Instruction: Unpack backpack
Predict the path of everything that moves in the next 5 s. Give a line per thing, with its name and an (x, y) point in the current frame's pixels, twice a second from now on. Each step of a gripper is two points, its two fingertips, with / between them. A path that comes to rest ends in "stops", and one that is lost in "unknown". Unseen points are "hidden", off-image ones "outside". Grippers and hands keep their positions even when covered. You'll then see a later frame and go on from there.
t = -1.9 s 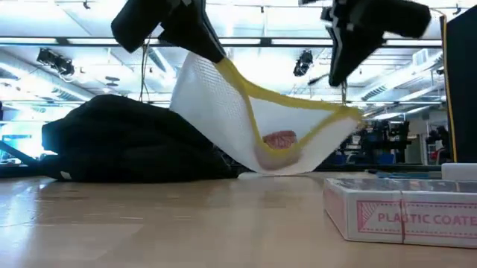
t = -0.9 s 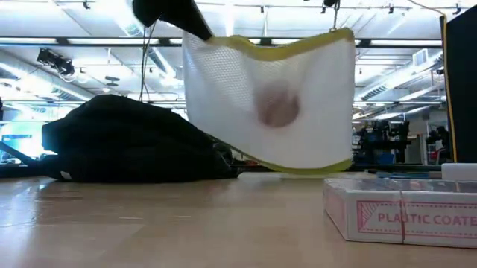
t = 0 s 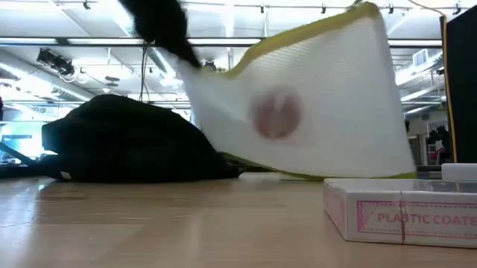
white mesh pouch with yellow trim: (302, 100) (302, 110) (302, 113) (291, 129) (287, 136) (287, 136) (290, 129) (296, 118) (299, 112) (297, 112) (293, 121)
red patterned roll: (276, 113) (279, 136) (285, 141) (277, 162) (274, 169) (275, 169) (281, 165) (290, 159) (297, 158) (301, 163) (297, 166)
left gripper: (196, 69)/(201, 65) (206, 61)/(212, 56) (209, 60)/(215, 54) (210, 71)/(217, 65) (213, 74)/(219, 68) (214, 73)/(221, 67) (215, 70)/(222, 64) (218, 64)/(224, 58) (217, 62)/(223, 56) (213, 65)/(219, 58) (216, 74)/(222, 68)
right gripper: outside (386, 18)/(397, 19) (398, 29)/(406, 29) (372, 30)/(381, 29) (337, 75)/(344, 75) (333, 133)/(340, 134) (338, 126)/(344, 128) (331, 85)/(337, 87) (325, 58)/(331, 60) (321, 53)/(326, 54) (325, 71)/(331, 72)

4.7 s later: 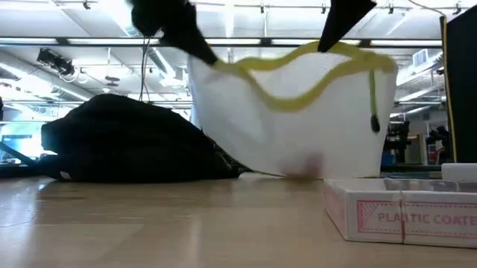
white mesh pouch with yellow trim: (297, 112) (291, 127) (287, 136) (287, 136) (287, 136) (287, 136) (287, 136) (288, 134) (286, 132) (274, 131) (267, 130)
red patterned roll: (302, 165) (293, 166) (288, 166) (288, 166) (288, 166) (288, 166) (288, 166) (288, 166) (286, 166) (278, 165) (274, 165)
white charger block: (466, 173) (466, 173) (466, 173) (466, 173) (466, 173) (468, 173) (456, 159) (398, 135) (339, 122) (321, 154) (307, 167)
left gripper: (211, 65)/(217, 60) (219, 80)/(225, 74) (224, 90)/(230, 83) (224, 89)/(230, 83) (224, 89)/(230, 83) (224, 89)/(230, 83) (224, 89)/(230, 83) (228, 84)/(234, 78) (232, 79)/(238, 73) stops
right gripper: (319, 51)/(324, 52) (330, 84)/(335, 86) (358, 86)/(367, 87) (418, 70)/(431, 71) (457, 137)/(469, 144) (464, 172)/(475, 177) (454, 157)/(453, 163) (403, 131)/(392, 135) (350, 116)/(333, 120) (330, 148)/(312, 151) (339, 152)/(323, 149)

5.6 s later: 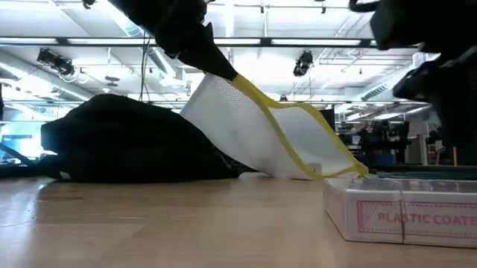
black pen: hidden hidden hidden hidden hidden hidden hidden (377, 144) (309, 125) (309, 129) (298, 131)
right gripper: (458, 158)/(476, 165) (475, 178)/(476, 186) (476, 153)/(476, 161) (476, 174)/(476, 182) (476, 180)/(476, 185) (476, 174)/(476, 178) (423, 146)/(432, 150) (332, 126)/(338, 130) (275, 100)/(280, 104) (278, 110)/(283, 115) (268, 109)/(273, 114)

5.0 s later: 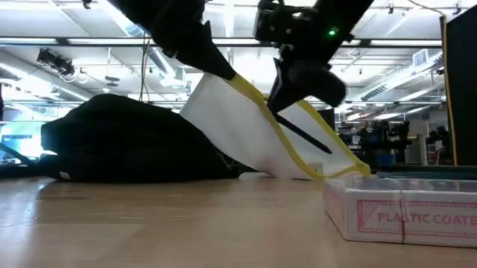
white charger block: (306, 168) (306, 167) (300, 167) (300, 168) (300, 168) (300, 168) (300, 168) (300, 168) (300, 168) (300, 168) (296, 169)
black pen: (297, 131) (285, 143) (278, 147) (277, 165) (279, 167) (279, 167) (279, 167) (279, 167) (279, 167) (279, 167) hidden
flat black case: hidden hidden hidden hidden hidden hidden hidden hidden hidden (363, 87) (326, 102)
right gripper: (268, 109)/(273, 114) (262, 126)/(267, 131) (256, 132)/(262, 137) (260, 106)/(271, 126) (426, 117)/(466, 127) outside outside outside outside (369, 48)/(382, 52) (328, 70)/(337, 74)

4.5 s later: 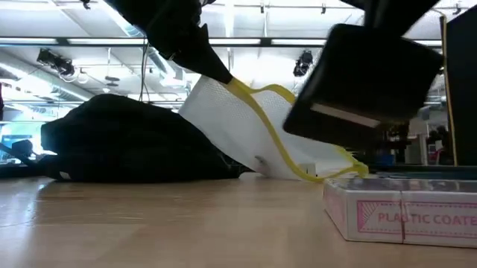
white mesh pouch with yellow trim: (265, 130) (261, 130) (258, 129) (253, 129) (247, 128) (242, 128) stops
white charger block: (300, 168) (296, 169) (291, 169) (286, 169) (279, 169) (274, 168) hidden hidden hidden hidden hidden
flat black case: (363, 87) (326, 102) (289, 117) (270, 130) (276, 140) (285, 151) (299, 161) stops
pink and white playing card box: (425, 212) (425, 212) (425, 212) (425, 212) (425, 212) (425, 212) (425, 212) (425, 212) (425, 212) (418, 207) (408, 199)
right gripper: (369, 48)/(382, 52) (328, 70)/(337, 74) (287, 91)/(293, 96) (264, 110)/(268, 115) (267, 124)/(271, 129) (268, 134)/(273, 138) (278, 96)/(287, 111) (332, 36)/(359, 57) (335, 68)/(383, 50) (363, 158)/(457, 161) (369, 179)/(435, 193)

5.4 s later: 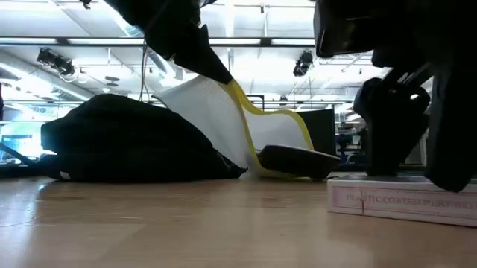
white mesh pouch with yellow trim: (240, 130) (240, 130) (240, 130) (240, 130) (240, 130) (240, 130) (240, 130) (240, 130) (237, 129) (233, 129) (230, 128)
flat black case: (299, 161) (299, 161) (299, 161) (299, 161) (299, 161) (299, 161) (300, 161) (301, 161) (297, 159) (291, 157) (285, 155)
pink and white playing card box: (416, 199) (410, 195) (409, 196) (412, 196) (419, 194) (404, 183) (361, 162) (319, 140) (292, 135) (273, 140) (259, 144)
right gripper: (380, 180)/(449, 191) (379, 171)/(432, 156) (376, 169)/(407, 167) (377, 176)/(400, 185) (382, 190)/(418, 207) (373, 186)/(406, 203) (341, 165)/(356, 178) (309, 144)/(306, 154) (289, 136)/(275, 143) (275, 136)/(257, 142) (265, 136)/(243, 141)

